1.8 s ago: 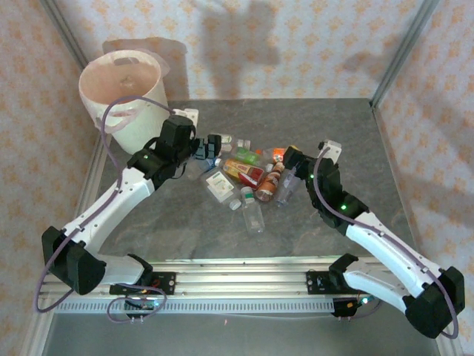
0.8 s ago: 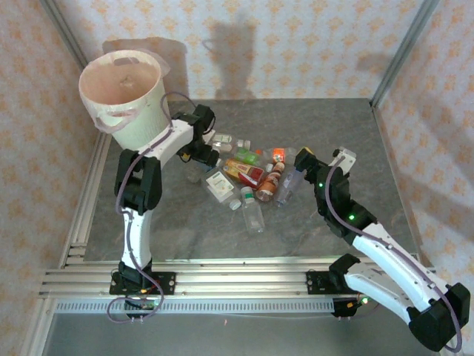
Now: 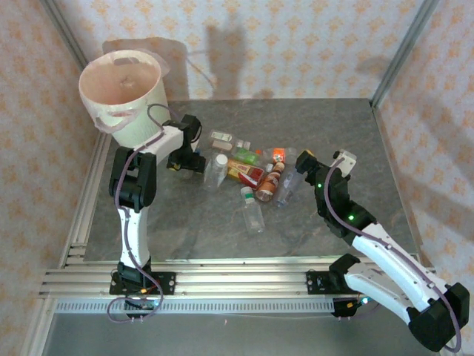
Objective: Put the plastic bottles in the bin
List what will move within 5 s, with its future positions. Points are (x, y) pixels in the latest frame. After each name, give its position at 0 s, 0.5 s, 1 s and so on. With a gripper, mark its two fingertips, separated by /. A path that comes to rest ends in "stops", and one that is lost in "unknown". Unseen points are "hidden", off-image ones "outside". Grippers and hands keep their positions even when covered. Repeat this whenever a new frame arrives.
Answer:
clear bottle with blue label: (193, 163) (193, 161) (191, 159) (191, 153) (194, 131) (196, 108) (164, 79) (124, 47) hidden hidden hidden
square clear bottle with white label: (216, 172) (220, 177) (217, 187) (215, 196) stops
robot's left gripper: (178, 168)/(198, 172) (183, 160)/(201, 163) (183, 164)/(199, 167) (180, 154)/(195, 155) (196, 147)/(210, 150) (196, 115)/(211, 117) (149, 73)/(168, 71) (119, 59)/(136, 54) (115, 72)/(130, 67) (119, 89)/(140, 82) (124, 90)/(148, 81)
robot's right gripper: (309, 152)/(334, 165) (309, 153)/(334, 166) (309, 153)/(333, 166) (306, 154)/(331, 166) (277, 162)/(302, 161) (272, 163)/(296, 160) (272, 163)/(297, 160) (273, 162)/(297, 159) (276, 159)/(301, 157) (278, 159)/(303, 158) (281, 158)/(307, 159)

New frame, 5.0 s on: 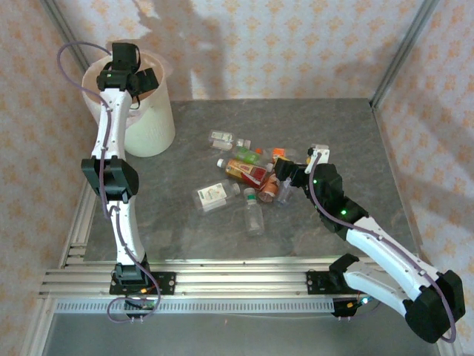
bluish transparent bottle: (288, 186) (288, 186) (288, 186) (288, 186) (288, 186) (289, 185) (290, 184) (291, 182) (288, 168) (276, 150) (269, 145)
robot's left gripper: (124, 90)/(148, 81) (122, 83)/(148, 71) (147, 76)/(174, 66) (183, 95)/(207, 86) (203, 118)/(226, 110) (206, 119)/(229, 111) (207, 120)/(230, 111) (207, 120)/(230, 112) (223, 131)/(245, 126) (252, 143)/(272, 140) (264, 145)/(279, 144)
robot's right gripper: (281, 158)/(307, 159) (285, 155)/(311, 160) (294, 163)/(317, 175) (286, 184)/(305, 194) (281, 191)/(297, 199) (286, 198)/(302, 205) (285, 202)/(302, 206) (289, 203)/(301, 205) (284, 188)/(296, 190) (265, 173)/(275, 173) (258, 169)/(267, 169)

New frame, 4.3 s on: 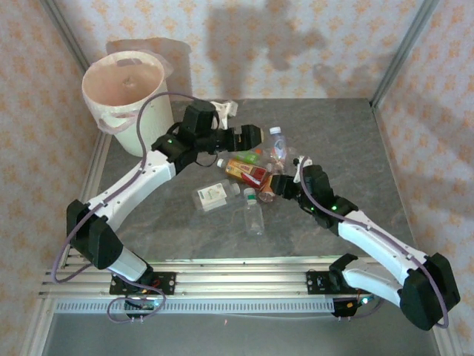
bluish transparent bottle: (279, 152) (272, 147) (264, 142) (240, 126) (212, 108) (183, 89) (139, 56) (107, 46) (111, 63) hidden hidden
robot's left gripper: (241, 138)/(262, 135) (261, 145)/(280, 143) (264, 145)/(277, 144) (260, 142)/(273, 141) (228, 127)/(243, 125) (178, 93)/(198, 90) (127, 52)/(151, 47) (92, 50)/(112, 41) (102, 82)/(120, 71) (104, 86)/(125, 72) (109, 85)/(134, 70)
robot's right gripper: (273, 178)/(284, 179) (259, 170)/(268, 170) (255, 170)/(267, 170) (258, 170)/(278, 166) (264, 172)/(286, 169) (270, 166)/(292, 167) (273, 164)/(295, 167) (274, 163)/(295, 168) (274, 163)/(295, 169) stops

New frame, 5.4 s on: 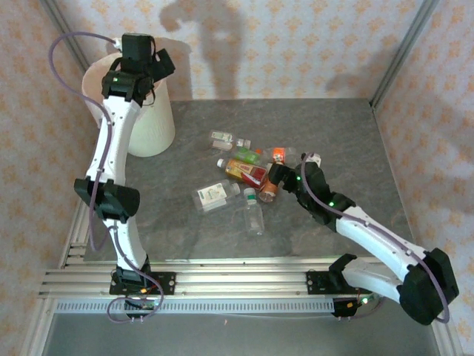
brown coffee bottle: (271, 184) (271, 184) (276, 184) (284, 171) (278, 159) (263, 151) (261, 147) (260, 146) (248, 135) (215, 112) (176, 96)
robot's left gripper: (133, 75)/(160, 61) (141, 93)/(170, 82) (141, 94)/(170, 83) (165, 99)/(191, 90) (213, 117)/(234, 113) (250, 145)/(269, 141) (265, 153)/(276, 150) (263, 149)/(274, 147) (250, 138)/(261, 135) (213, 99)/(226, 97) (129, 56)/(148, 52)
robot's right gripper: (276, 167)/(299, 176) (263, 184)/(283, 189) (266, 191)/(283, 194) (279, 188)/(292, 189) (270, 175)/(281, 174) (254, 169)/(264, 166) (255, 164)/(265, 162) (252, 166)/(273, 161) (268, 172)/(291, 161) (284, 161)/(312, 159) (287, 159)/(315, 158)

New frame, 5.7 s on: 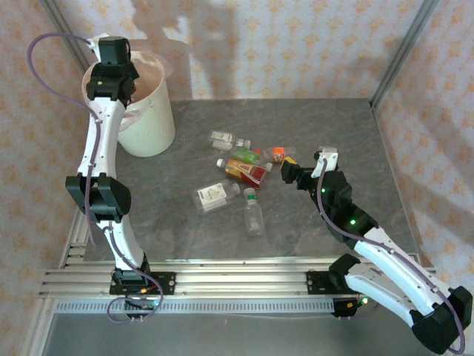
brown coffee bottle: (121, 73) (138, 84) (141, 90) hidden (145, 102) stops
robot's left gripper: (105, 70)/(119, 64) (122, 85)/(144, 76) (127, 84)/(152, 73) (150, 79)/(183, 77) (190, 141)/(215, 159) (197, 168)/(215, 188) (207, 182)/(222, 202) (210, 187)/(225, 206) (203, 189)/(223, 203) (200, 185)/(220, 201) (199, 192)/(217, 208)
robot's right gripper: (289, 158)/(317, 158) (289, 158)/(317, 159) (297, 157)/(325, 162) (299, 158)/(327, 164) (298, 159)/(326, 165) (299, 161)/(327, 168) (301, 162)/(329, 169) stops

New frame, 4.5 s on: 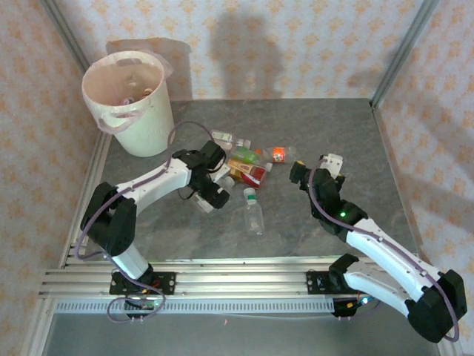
square clear bottle with white label: (213, 195) (213, 196) (213, 189) (212, 179) (211, 133) (184, 63) (129, 40) (115, 49) (124, 65) (127, 73) (132, 76)
robot's left gripper: (200, 185)/(220, 201) (199, 192)/(217, 208) (200, 193)/(215, 207) (198, 178)/(215, 191) (194, 141)/(216, 148) (173, 81)/(199, 78) (125, 61)/(146, 46) (110, 68)/(126, 48) (118, 77)/(133, 52) (120, 69)/(135, 42) (168, 78)/(192, 59)
robot's right gripper: (302, 163)/(329, 171) (302, 163)/(329, 171) (303, 162)/(331, 171) (302, 162)/(329, 171) (300, 161)/(328, 169) (300, 161)/(327, 169) (300, 160)/(327, 168) (301, 158)/(329, 165) (304, 160)/(333, 167) (304, 161)/(332, 168) (283, 174)/(309, 178)

